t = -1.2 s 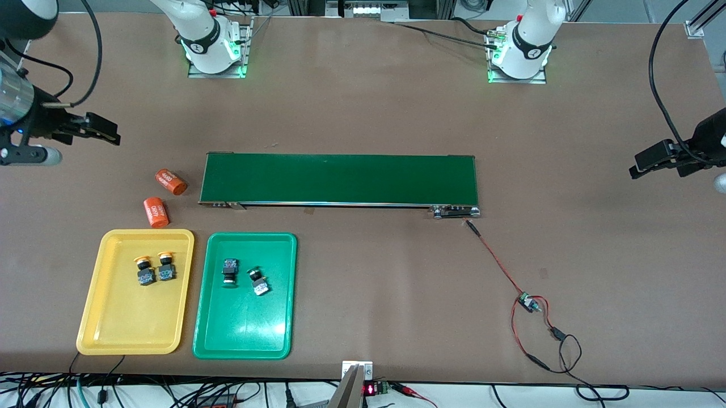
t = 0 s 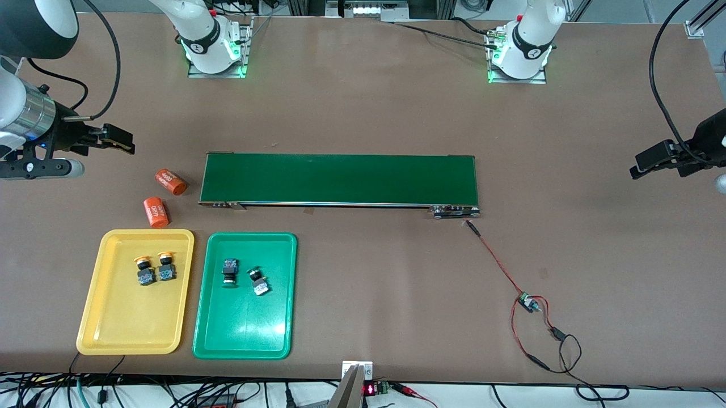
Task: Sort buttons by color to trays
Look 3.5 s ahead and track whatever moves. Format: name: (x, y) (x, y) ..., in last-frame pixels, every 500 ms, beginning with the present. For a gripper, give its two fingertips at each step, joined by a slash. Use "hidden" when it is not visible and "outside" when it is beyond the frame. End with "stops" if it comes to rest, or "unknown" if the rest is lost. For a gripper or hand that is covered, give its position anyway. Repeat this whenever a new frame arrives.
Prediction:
robot's right gripper: (89, 152)/(131, 150) (86, 152)/(128, 151) (76, 155)/(119, 154) (69, 156)/(112, 155) (65, 146)/(109, 146) (62, 132)/(106, 132) stops

